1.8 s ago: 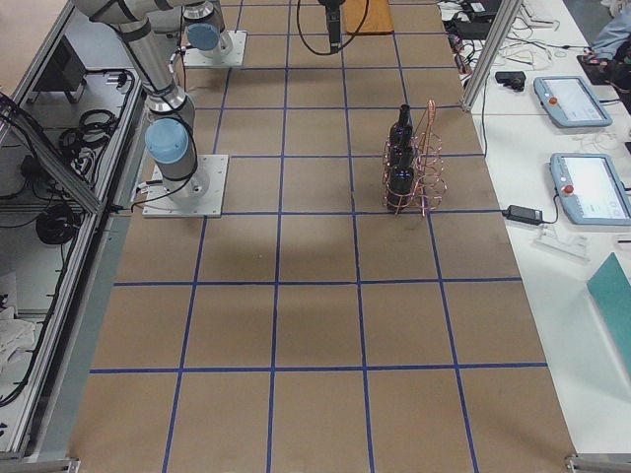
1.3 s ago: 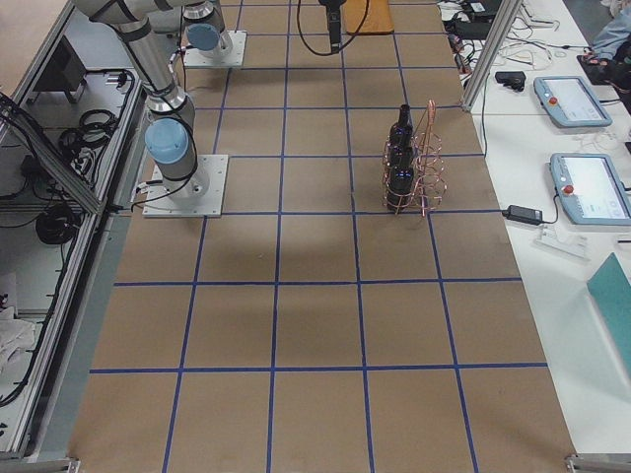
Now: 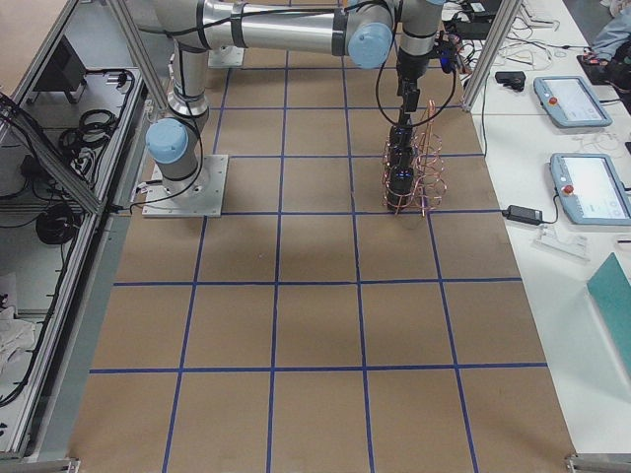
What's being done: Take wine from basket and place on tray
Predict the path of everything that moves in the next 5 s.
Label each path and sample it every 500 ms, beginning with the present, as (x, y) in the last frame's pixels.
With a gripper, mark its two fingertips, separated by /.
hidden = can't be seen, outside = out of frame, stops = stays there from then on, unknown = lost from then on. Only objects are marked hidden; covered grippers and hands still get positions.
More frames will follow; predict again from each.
dark wine bottle: (400, 163) (400, 163) (400, 163) (400, 158) (398, 136) (359, 115) (330, 98) (318, 86) (310, 76) (308, 69) (306, 63)
robot's right gripper: (401, 96)/(405, 118) (401, 118)/(405, 138) (399, 129)/(402, 145) (406, 133)/(407, 141) (401, 108)/(402, 116) (360, 74)/(361, 82) (326, 65)/(325, 72) (309, 52)/(307, 58) (308, 49)/(305, 55) (305, 42)/(302, 48) (304, 36)/(300, 42)

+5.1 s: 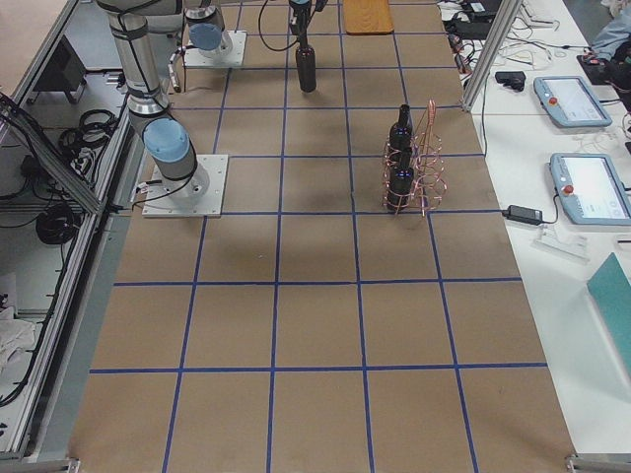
robot's left gripper: outside outside outside outside outside outside/(324, 2) (314, 14)/(311, 27) (307, 29)/(304, 41) (307, 35)/(304, 46) (306, 40)/(305, 46) (311, 36)/(310, 40)
robot's right gripper: (303, 36)/(300, 41) (304, 35)/(299, 42) (306, 23)/(297, 39) (311, 18)/(304, 35) (324, 31)/(320, 50) (330, 38)/(328, 56) stops

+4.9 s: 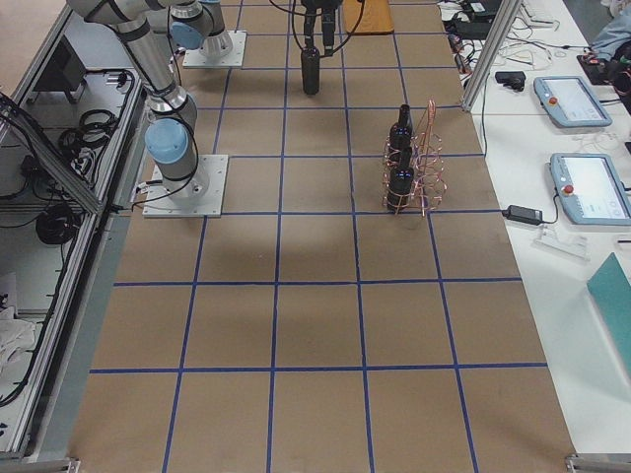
dark wine bottle: (311, 65) (335, 43) (348, 29) (361, 14) (373, 1) stops
robot's left gripper: (309, 38)/(308, 43) (333, 11)/(332, 16) outside outside outside outside outside outside outside outside outside

